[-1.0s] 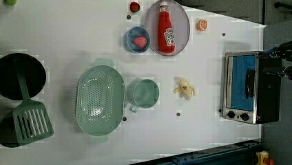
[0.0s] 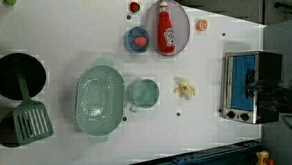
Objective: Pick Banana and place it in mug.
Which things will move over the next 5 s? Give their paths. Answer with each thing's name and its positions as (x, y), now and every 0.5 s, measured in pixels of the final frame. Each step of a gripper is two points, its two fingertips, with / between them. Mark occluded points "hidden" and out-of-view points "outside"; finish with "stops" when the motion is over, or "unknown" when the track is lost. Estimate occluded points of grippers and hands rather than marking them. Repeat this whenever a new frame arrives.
yellow peeled toy banana: (184, 88) (184, 88) (184, 88) (184, 88) (187, 88) (205, 83) (233, 88) (213, 94) (175, 98) (163, 92) (153, 90)
black robot gripper: (244, 87)/(252, 85) (201, 89)/(204, 87) (188, 90)/(192, 89) (181, 92)/(184, 91) (183, 93)/(185, 93) (200, 89)/(203, 88) (226, 93)/(232, 94) (205, 100)/(212, 100) (167, 103)/(173, 105) (157, 96)/(164, 99) (148, 94)/(155, 97)

